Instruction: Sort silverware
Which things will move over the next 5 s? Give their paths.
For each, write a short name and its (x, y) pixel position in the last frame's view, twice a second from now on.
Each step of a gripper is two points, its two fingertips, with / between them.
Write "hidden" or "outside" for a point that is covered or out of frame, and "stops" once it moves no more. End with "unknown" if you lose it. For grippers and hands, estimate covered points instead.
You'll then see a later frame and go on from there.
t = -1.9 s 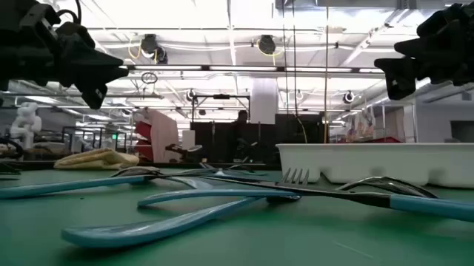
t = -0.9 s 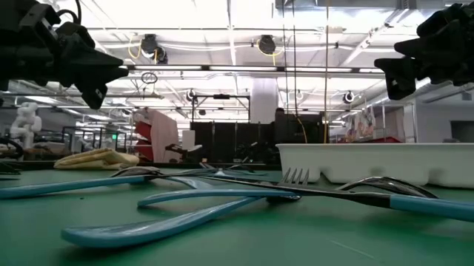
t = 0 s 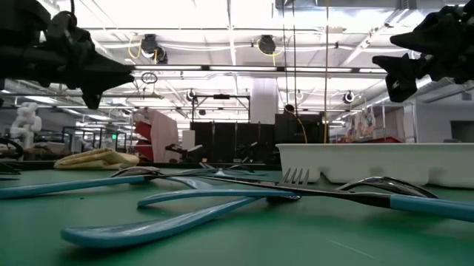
blue-handled knife: hidden hidden hidden hidden hidden hidden hidden hidden hidden (251, 92) (279, 117)
robot's left gripper: (133, 79)/(132, 73) (131, 35)/(129, 27) (126, 23)/(124, 16) (142, 43)/(145, 37) (199, 93)/(205, 85) (112, 90)/(122, 83) outside/(4, 117) outside outside (217, 65)/(218, 64) (291, 108)/(292, 108)
robot's right gripper: (388, 40)/(373, 58) (381, 8)/(371, 28) outside/(374, 22) (375, 18)/(368, 38) (365, 44)/(361, 67) (365, 63)/(361, 85) stops

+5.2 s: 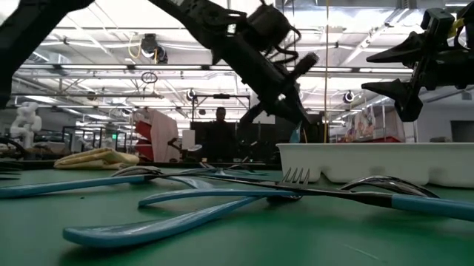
blue-handled knife: (228, 176) (228, 176) (228, 176) (228, 176) (228, 176) (227, 175) (227, 175) (247, 149) (268, 123) (293, 115) (324, 134)
robot's left gripper: (306, 124)/(307, 123) (296, 136)/(306, 131) (223, 119)/(234, 119) (218, 145)/(230, 144) (218, 153)/(231, 152) (216, 167)/(230, 167) (217, 181)/(222, 181) (225, 172)/(228, 172) (256, 133)/(258, 132) (295, 110)/(297, 108) (330, 127)/(333, 125)

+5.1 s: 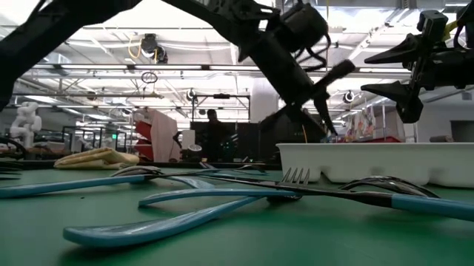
robot's left gripper: (330, 135)/(333, 134) (328, 140)/(333, 136) (333, 137)/(340, 134) (326, 144)/(332, 141) (324, 144)/(337, 136) (270, 108)/(284, 105) (221, 142)/(230, 146) (194, 64)/(204, 61) (169, 9)/outside outside outside
robot's right gripper: (364, 63)/(361, 87) (364, 63)/(361, 87) (364, 63)/(361, 87) (364, 63)/(361, 87) (364, 63)/(361, 87) (364, 64)/(361, 87) (364, 64)/(361, 87) (399, 18)/(380, 51) (371, 1)/(355, 31) (363, 53)/(343, 85) (344, 100)/(337, 130)

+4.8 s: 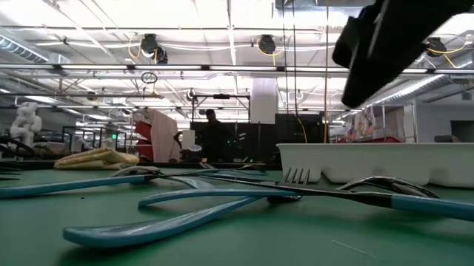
blue-handled knife: (367, 198) (367, 199) (371, 200) (374, 203) (367, 200) (373, 135) (378, 72) (350, 118) (337, 132) hidden hidden
blue-handled fork: (194, 216) (194, 218) (194, 218) (194, 219) (193, 220) (205, 214) (224, 204) stops
blue-handled spoon: (295, 193) (297, 193) (311, 192) (318, 193) (318, 192) (337, 189) (364, 187) stops
robot's right gripper: (368, 68)/(346, 103) (317, 148)/(327, 171) (325, 179)/(338, 187) (328, 204)/(334, 203) (349, 235)/(351, 232) (342, 148)/(342, 148) (368, 62)/(368, 62) (337, 117)/(337, 117) (329, 131)/(329, 131) (321, 130)/(333, 136) (329, 109)/(341, 114)

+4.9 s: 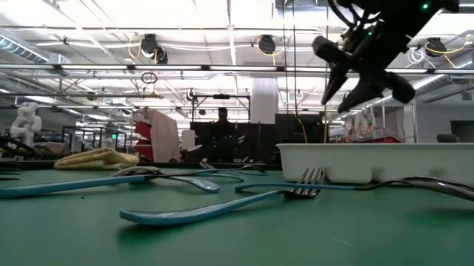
blue-handled knife: (100, 183) (100, 183) (100, 183) (100, 183) (100, 183) (100, 183) (100, 183) (99, 182) (114, 153) (156, 83) (262, 101)
robot's right gripper: (323, 104)/(336, 110) (336, 143)/(338, 143) (323, 149)/(323, 149) (269, 88)/(269, 88) (184, 44)/(180, 56) (151, 131)/(141, 128) (129, 167)/(120, 158) (141, 199)/(133, 192) (137, 190)/(137, 190) (178, 87)/(178, 87) (287, 81)/(287, 81)

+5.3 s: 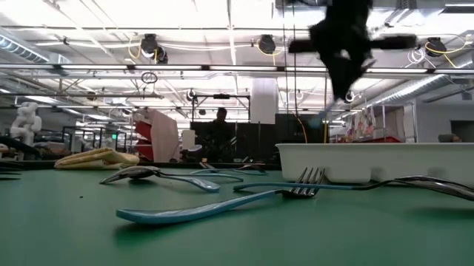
blue-handled knife: (326, 112) (352, 137) hidden hidden hidden hidden hidden hidden hidden hidden hidden
robot's left gripper: outside outside outside outside outside outside outside outside outside outside (56, 97)/(50, 96)
robot's right gripper: (341, 101)/(341, 101) (354, 133)/(354, 133) (349, 148)/(347, 148) (352, 145)/(332, 140) (318, 41)/(309, 42) (350, 15)/(343, 19) (347, 16)/(341, 20) (342, 20)/(337, 25) (341, 21)/(337, 25) (341, 20)/(337, 26) (348, 11)/(344, 17)

